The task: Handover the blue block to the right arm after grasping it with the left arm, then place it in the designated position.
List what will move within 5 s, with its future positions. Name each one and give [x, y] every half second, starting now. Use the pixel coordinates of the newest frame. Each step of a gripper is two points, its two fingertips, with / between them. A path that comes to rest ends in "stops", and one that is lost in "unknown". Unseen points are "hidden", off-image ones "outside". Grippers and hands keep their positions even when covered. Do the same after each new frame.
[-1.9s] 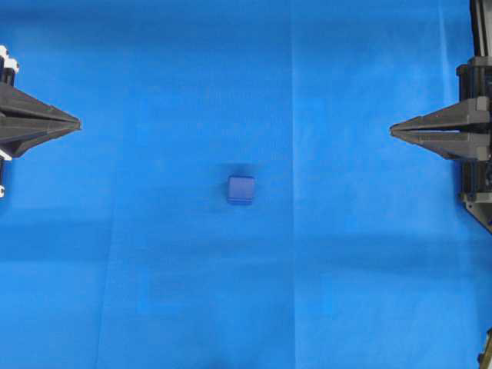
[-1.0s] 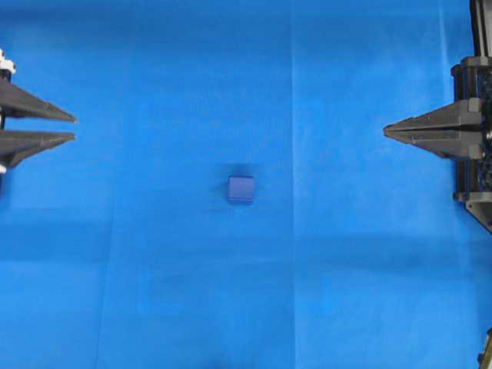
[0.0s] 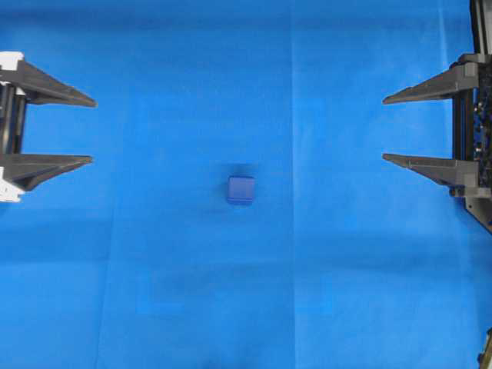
robot's left gripper: [94, 95]/[85, 165] [196, 107]/[192, 175] [285, 114]/[284, 182] [290, 121]/[290, 187] [281, 140]/[280, 200] [264, 142]/[262, 201] [263, 142]/[262, 200] [263, 141]/[262, 199] [263, 142]/[263, 200] [266, 151]/[265, 207] [259, 161]/[259, 213]

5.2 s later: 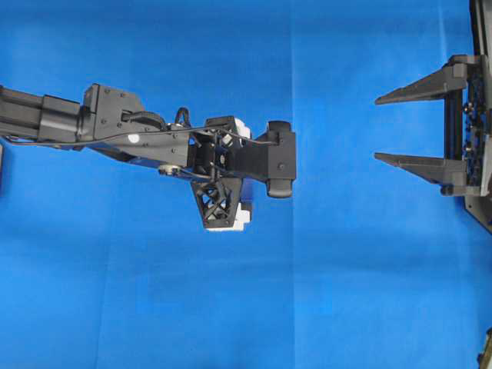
blue block: [241, 190] [241, 190] [241, 190] [241, 189] [241, 188] [244, 180] [246, 170] [246, 160] [245, 155] stops
robot's left gripper: [258, 168]/[258, 219] [248, 173]/[248, 221] [250, 173]/[251, 221] [248, 184]/[248, 211] [246, 183]/[246, 211] [254, 170]/[254, 201] [257, 161]/[256, 194] [256, 147]/[255, 183] [257, 142]/[257, 180] stops

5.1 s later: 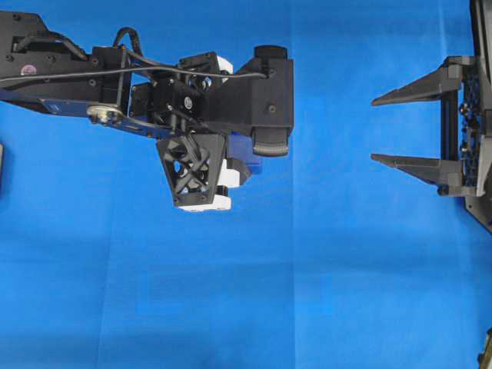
blue block: [244, 155] [245, 153] [234, 147] [214, 141] [202, 138] stops
robot's left gripper: [256, 143]/[256, 180] [257, 142]/[257, 180] [249, 134]/[248, 173] [209, 123]/[206, 162] stops
robot's right gripper: [378, 166]/[376, 95] [377, 166]/[375, 96] [377, 166]/[375, 96] [378, 164]/[376, 93] [378, 163]/[376, 91] [378, 163]/[376, 91] [378, 168]/[377, 93] [373, 169]/[378, 104] [371, 165]/[379, 113] stops

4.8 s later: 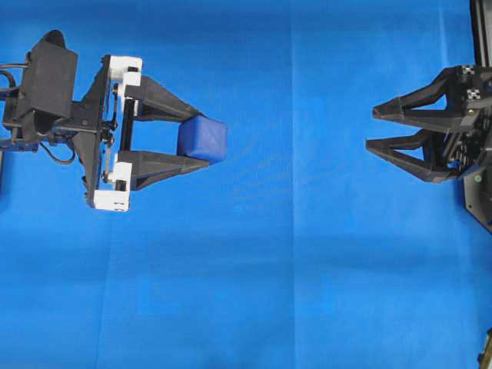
blue block: [202, 138] [202, 139] [202, 144] [202, 145] [202, 148] [201, 151] [202, 151] [202, 154] [260, 149] [320, 148] [323, 151]
robot's left gripper: [210, 122]/[207, 162] [210, 123]/[207, 162] [210, 127]/[206, 167] [209, 129]/[206, 169] [209, 130]/[206, 170] [209, 131]/[205, 171] [210, 133]/[206, 173] [214, 116]/[207, 188] [213, 119]/[206, 191] stops
robot's right gripper: [371, 164]/[379, 113] [367, 166]/[375, 115] [323, 171]/[324, 120] [244, 174]/[233, 127] [200, 176]/[186, 128] [196, 170]/[188, 144] [197, 170]/[187, 146] [197, 170]/[188, 146] [253, 164]/[246, 139] [313, 163]/[307, 138] [316, 165]/[310, 141]

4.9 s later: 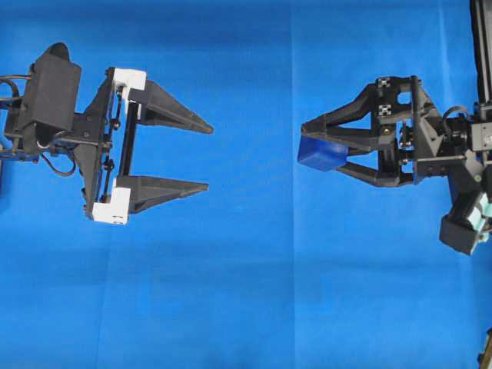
blue block: [323, 151] [324, 152] [334, 148] [339, 146] [341, 145] [341, 145] [341, 146] [342, 147] [343, 149] [344, 153] [346, 157]
robot's right gripper: [316, 164]/[310, 140] [317, 168]/[310, 140] [326, 171]/[320, 130] [333, 168]/[329, 127] [333, 168]/[329, 127] [333, 168]/[329, 127] [333, 168]/[329, 127] [333, 169]/[329, 128] [335, 173]/[331, 135] [340, 178]/[337, 141] [339, 179]/[335, 143]

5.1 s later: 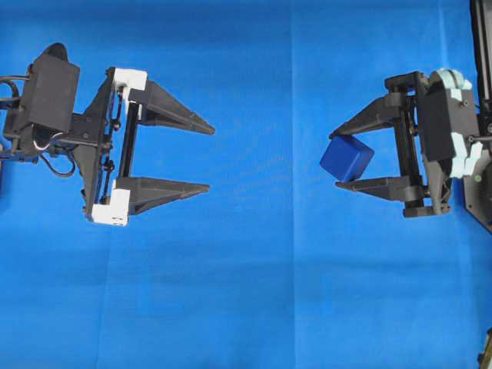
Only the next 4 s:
blue block: [347, 158] [342, 160] [316, 167] [282, 179] [255, 189] [242, 193] [245, 189] [264, 185] [264, 185]
robot's right gripper: [338, 179]/[334, 144] [334, 180]/[331, 144] [310, 187]/[307, 153] [268, 200]/[266, 169] [245, 208]/[244, 180] [234, 211]/[235, 184] [234, 221]/[236, 173] [235, 218]/[238, 172] [257, 207]/[258, 155]

